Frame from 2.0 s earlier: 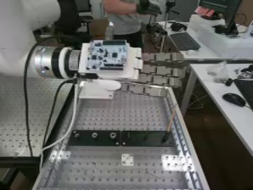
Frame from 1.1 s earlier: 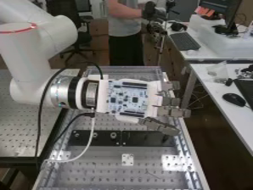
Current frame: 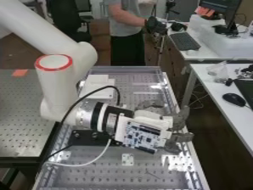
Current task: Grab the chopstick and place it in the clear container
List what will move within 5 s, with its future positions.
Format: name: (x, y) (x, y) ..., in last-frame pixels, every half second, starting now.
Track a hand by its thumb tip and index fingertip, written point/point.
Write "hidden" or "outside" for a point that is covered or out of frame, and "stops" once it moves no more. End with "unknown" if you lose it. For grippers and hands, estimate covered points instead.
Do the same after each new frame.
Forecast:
wooden chopstick: (171, 122) (171, 122) (171, 122) (171, 122) (171, 122) (170, 122) (169, 122) (170, 122) (172, 122) (175, 118) (177, 108)
five-fingered robot hand: (163, 104)/(186, 108) (163, 111)/(181, 113) (167, 110)/(182, 111) (170, 112)/(184, 113) (169, 115)/(182, 116) (168, 117)/(178, 117) (167, 119)/(175, 118) (167, 120)/(173, 119) (170, 119)/(175, 118) (172, 116)/(177, 115) (173, 106)/(180, 106)
human hand, in black glove on the left: (162, 28)/(167, 31) (163, 28)/(168, 31) (165, 28)/(170, 31) (166, 29)/(170, 32) (166, 30)/(170, 33) (166, 31)/(170, 34) (167, 31)/(170, 34) (168, 31)/(170, 33) (170, 29)/(173, 32) (171, 24)/(174, 26) (171, 15)/(174, 16)

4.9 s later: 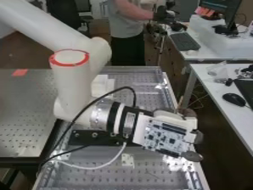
wooden chopstick: (176, 113) (178, 87) (165, 66) hidden hidden hidden hidden hidden hidden hidden hidden
five-fingered robot hand: (173, 111)/(179, 111) (174, 87)/(181, 86) (162, 66)/(169, 66) (157, 65)/(163, 64) (151, 63)/(157, 63) (152, 73)/(158, 74) (153, 81)/(159, 81) (154, 77)/(160, 78) (154, 78)/(161, 79) (154, 80)/(161, 80) (153, 81)/(161, 80)
human hand, in black glove on the left: (171, 17)/(174, 19) (170, 6)/(173, 7) (164, 5)/(168, 6) (161, 8)/(164, 9) (158, 11)/(161, 13) (157, 15)/(159, 17) (156, 17)/(158, 19) (157, 14)/(159, 16) (157, 14)/(159, 16) (156, 16)/(158, 18) (155, 17)/(158, 19)

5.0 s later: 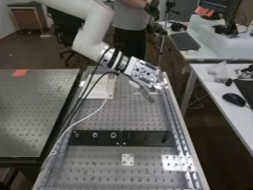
five-fingered robot hand: (153, 81)/(161, 80) (152, 80)/(162, 80) (151, 79)/(162, 80) (150, 78)/(162, 81) (148, 60)/(167, 60) (146, 42)/(171, 39) (140, 25)/(171, 21) (132, 19)/(164, 18) (128, 18)/(161, 19) (129, 18)/(162, 19) (130, 19)/(163, 20)

